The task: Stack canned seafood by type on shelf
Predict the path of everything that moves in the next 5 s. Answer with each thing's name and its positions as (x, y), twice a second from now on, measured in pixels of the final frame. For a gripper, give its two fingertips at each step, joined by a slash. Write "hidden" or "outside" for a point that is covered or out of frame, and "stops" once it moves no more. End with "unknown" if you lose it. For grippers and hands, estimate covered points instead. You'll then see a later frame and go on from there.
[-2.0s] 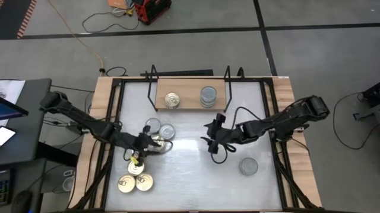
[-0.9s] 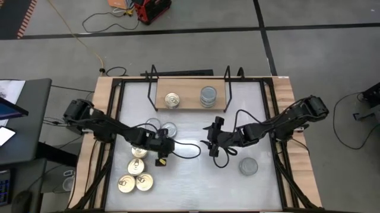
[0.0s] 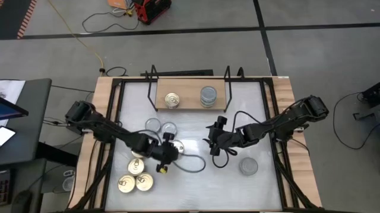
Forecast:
gold pull-tab can: (176, 148) (176, 148) (180, 140) (181, 150) (188, 150) (190, 149) (190, 148) (188, 144) (184, 126) (179, 110) (175, 102)
robot's left gripper: (177, 151)/(176, 156) (176, 154)/(175, 158) (177, 147)/(177, 147) (177, 153)/(177, 153) (177, 155)/(177, 155) (186, 147)/(188, 160) (187, 140)/(191, 154) (188, 145)/(189, 154) (188, 141)/(189, 149) (174, 105)/(176, 112) (170, 94)/(171, 100)
robot's right gripper: (203, 139)/(206, 128) (203, 138)/(206, 127) (203, 138)/(206, 127) (203, 138)/(206, 127) (213, 148)/(215, 137) (209, 151)/(213, 140) (207, 153)/(210, 142) (207, 152)/(209, 142) (207, 152)/(210, 141) (205, 149)/(209, 138) (205, 149)/(208, 138)

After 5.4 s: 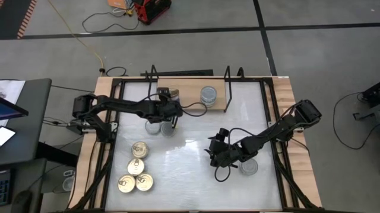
silver can: (168, 128) (168, 128) (168, 128) (168, 128) (168, 128) (168, 128) (168, 128) (168, 128) (169, 128) (176, 136) (185, 151)
robot's left gripper: (169, 94)/(170, 100) (168, 96)/(168, 105) (167, 96)/(167, 106) (170, 102)/(170, 112) (170, 96)/(170, 106) (169, 94)/(170, 104) (174, 118)/(174, 128) (169, 137)/(168, 147) (168, 132)/(168, 138) (171, 142)/(171, 142) (172, 144)/(172, 144)

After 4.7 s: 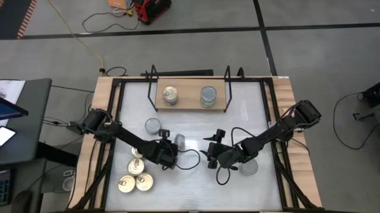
silver can: (180, 143) (184, 151) (184, 153) (184, 152) (184, 146) (182, 131) (182, 127) (182, 127) (182, 127) (182, 129) (181, 133)
robot's left gripper: (171, 142)/(171, 142) (176, 148)/(176, 149) (180, 146)/(181, 152) (181, 143)/(181, 145) (177, 140)/(177, 140) (173, 138)/(173, 138) (177, 138)/(177, 139) (179, 132)/(179, 137) (180, 131)/(179, 134) (179, 135)/(179, 135) (177, 142)/(177, 142)
robot's right gripper: (200, 150)/(204, 139) (207, 155)/(210, 143) (207, 154)/(209, 142) (207, 154)/(209, 142) (207, 155)/(209, 143) (206, 155)/(209, 144) (204, 156)/(206, 144) stops

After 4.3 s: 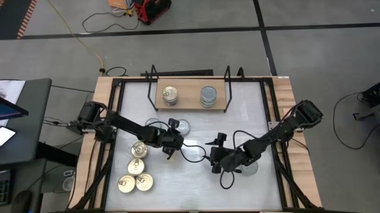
silver can: (182, 127) (181, 131) (181, 135) (181, 137) (181, 138) (181, 138) hidden hidden (201, 112) (203, 107) (206, 99)
robot's left gripper: (179, 134)/(179, 134) (179, 137)/(179, 137) (178, 142)/(178, 142) (177, 146)/(177, 146) (187, 141)/(183, 150) (186, 130)/(180, 139) (183, 129)/(176, 137) (180, 129)/(178, 133) (198, 114)/(198, 120) (204, 111)/(203, 115) (203, 98)/(204, 102)
robot's right gripper: (203, 155)/(205, 144) (203, 155)/(205, 143) (202, 155)/(205, 143) (203, 155)/(206, 143) (208, 158)/(210, 147) (215, 162)/(217, 150) (213, 162)/(215, 151) (218, 159)/(219, 148) (220, 140)/(224, 129) (212, 131)/(216, 122) (215, 118)/(221, 107)

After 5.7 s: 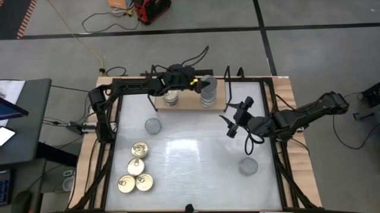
silver can: (208, 84) (209, 88) (210, 90) stops
robot's left gripper: (207, 81)/(209, 82) (210, 87)/(212, 89) (209, 89)/(212, 90) (209, 90)/(213, 91) (208, 91)/(214, 95) (206, 90)/(212, 95) (203, 89)/(209, 94) (201, 85)/(207, 91) (201, 98)/(202, 111) (165, 134)/(164, 146) (148, 115)/(153, 124)
robot's right gripper: (220, 114)/(226, 103) (220, 114)/(226, 103) (219, 113)/(225, 102) (219, 113)/(225, 102) (219, 114)/(225, 102) (218, 115)/(224, 104) (218, 115)/(224, 103) (218, 115)/(224, 103) (219, 117)/(225, 106) (218, 119)/(223, 108) (214, 122)/(219, 110)

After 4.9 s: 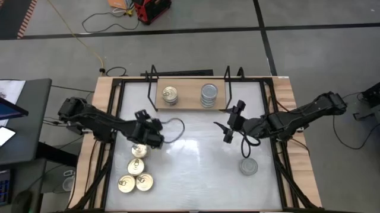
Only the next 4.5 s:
silver can: hidden hidden (181, 149) (182, 150) (183, 147) (182, 140) (185, 141) (186, 142) (183, 141) (183, 140)
robot's left gripper: (151, 117)/(155, 127) (156, 120)/(159, 130) (179, 131)/(179, 143) (179, 138)/(182, 146) (180, 138)/(180, 139) (174, 135)/(174, 135) (176, 131)/(176, 132) (187, 132)/(187, 144) (186, 134)/(186, 144) (186, 134)/(186, 139)
robot's right gripper: (214, 121)/(219, 109) (214, 122)/(219, 110) (214, 125)/(219, 113) (214, 123)/(218, 111) (214, 125)/(218, 112) (214, 125)/(218, 112) (214, 126)/(218, 113) (214, 132)/(216, 119) (215, 136)/(217, 123) (218, 147)/(218, 135)

